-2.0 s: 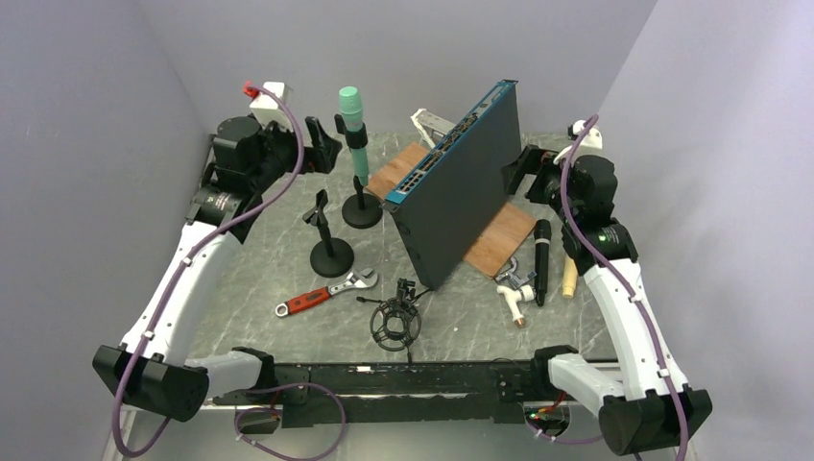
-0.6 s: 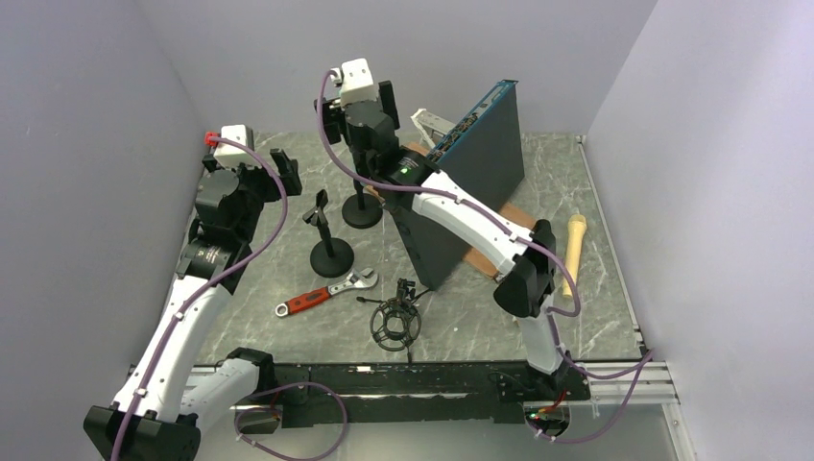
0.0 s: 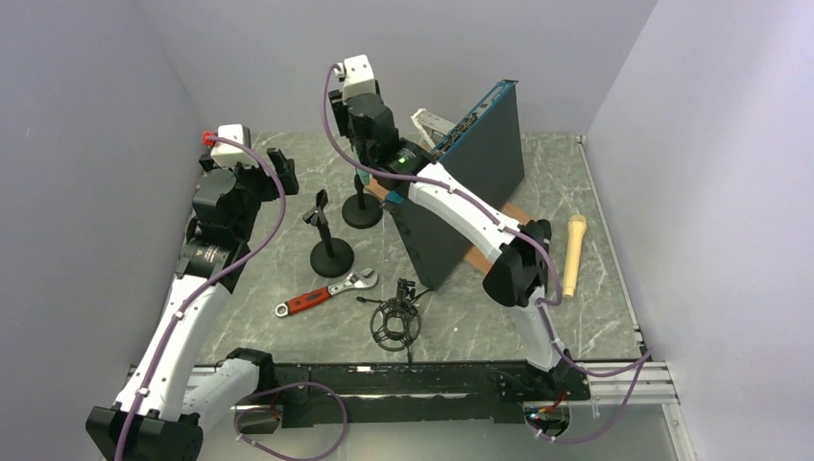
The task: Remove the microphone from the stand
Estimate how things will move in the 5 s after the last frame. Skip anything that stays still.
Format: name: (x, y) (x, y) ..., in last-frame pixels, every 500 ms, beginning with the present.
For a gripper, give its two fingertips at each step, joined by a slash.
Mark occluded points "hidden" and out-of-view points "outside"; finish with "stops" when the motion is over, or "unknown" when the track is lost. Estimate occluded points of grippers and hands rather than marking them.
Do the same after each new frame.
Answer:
mint green microphone: (357, 134) (375, 132) (371, 142) (367, 151) stops
black microphone stand with ring clip: (359, 182) (362, 187) (362, 195) (362, 203) stops
robot's left gripper: (248, 163)/(290, 160) (271, 152)/(309, 157) (296, 150)/(326, 167) (306, 148)/(326, 171) (327, 150)/(342, 177) (345, 155)/(359, 181) (346, 149)/(359, 177) (348, 149)/(360, 174) (352, 151)/(358, 164) (352, 151)/(358, 166) (340, 139)/(352, 164)
robot's right gripper: (344, 107)/(363, 102) (353, 114)/(367, 103) (343, 136)/(351, 121) (342, 147)/(347, 131) (341, 149)/(345, 133) stops

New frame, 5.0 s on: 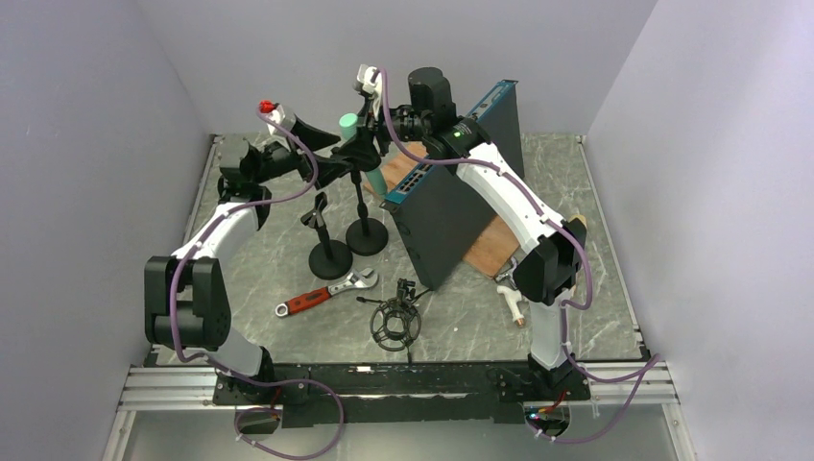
mint green microphone: (362, 154) (362, 154) (362, 154) (365, 148) (392, 144) (437, 152) (485, 168) (501, 193) (513, 212) (515, 216) (522, 221)
robot's left gripper: (340, 139)/(352, 164) (340, 141)/(348, 167) (346, 149)/(353, 170) (349, 157)/(352, 166) (348, 153)/(353, 165) (347, 148)/(355, 161) (339, 142)/(356, 158) (347, 126)/(369, 140) (346, 129)/(371, 145) (344, 112)/(368, 128) (353, 128)/(371, 139)
robot's right gripper: (337, 152)/(342, 136) (337, 152)/(342, 135) (337, 152)/(342, 135) (340, 148)/(345, 132) (334, 92)/(345, 75) (402, 64)/(423, 51) (465, 141)/(486, 129) (498, 171)/(519, 161) (497, 186)/(517, 176) (499, 190)/(519, 181) (505, 195)/(526, 186)

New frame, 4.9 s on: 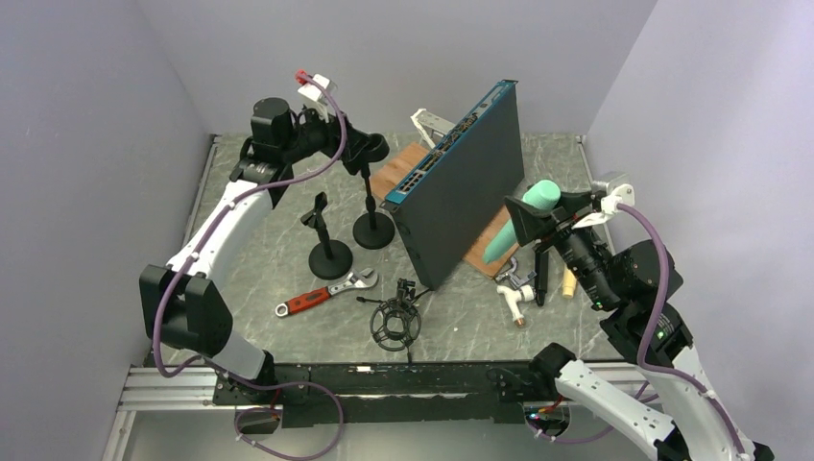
mint green microphone: (523, 220) (516, 225) (513, 227) (514, 226) (521, 221) (532, 211) (542, 200) (563, 210) (572, 230) (559, 225) (554, 211)
robot's left gripper: (353, 128)/(371, 139) (358, 134)/(375, 143) (357, 158)/(375, 165) (333, 159)/(367, 169) (302, 144)/(342, 154) (305, 149)/(344, 157) (308, 151)/(346, 158) (315, 155)/(351, 163) (324, 157)/(358, 166) stops
robot's right gripper: (506, 194)/(526, 185) (499, 199)/(518, 190) (497, 201)/(517, 192) (497, 198)/(518, 192) (520, 194)/(542, 194) (547, 193)/(565, 200) (539, 185)/(554, 193) (579, 194)/(597, 196) (572, 205)/(589, 206) (557, 205)/(573, 204) (549, 188)/(565, 187)

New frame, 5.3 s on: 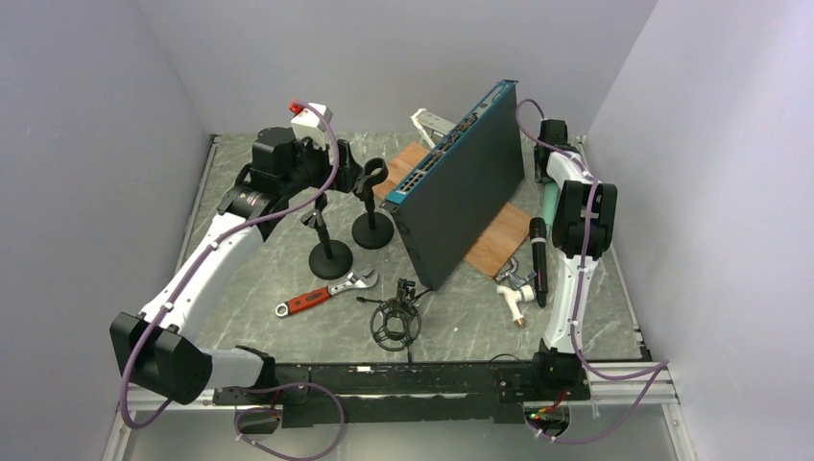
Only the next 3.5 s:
robot's left gripper: (328, 160)/(361, 169) (328, 160)/(361, 169) (329, 160)/(362, 170) (329, 160)/(362, 169) (323, 159)/(357, 170) (290, 178)/(329, 201) (226, 222)/(268, 249) (219, 221)/(261, 243)
robot's right gripper: (548, 183)/(563, 182) (543, 181)/(568, 180) (539, 178)/(566, 178) (533, 158)/(565, 164) (491, 211)/(526, 215) (497, 238)/(530, 232) (522, 237)/(559, 235) (532, 232)/(570, 234)

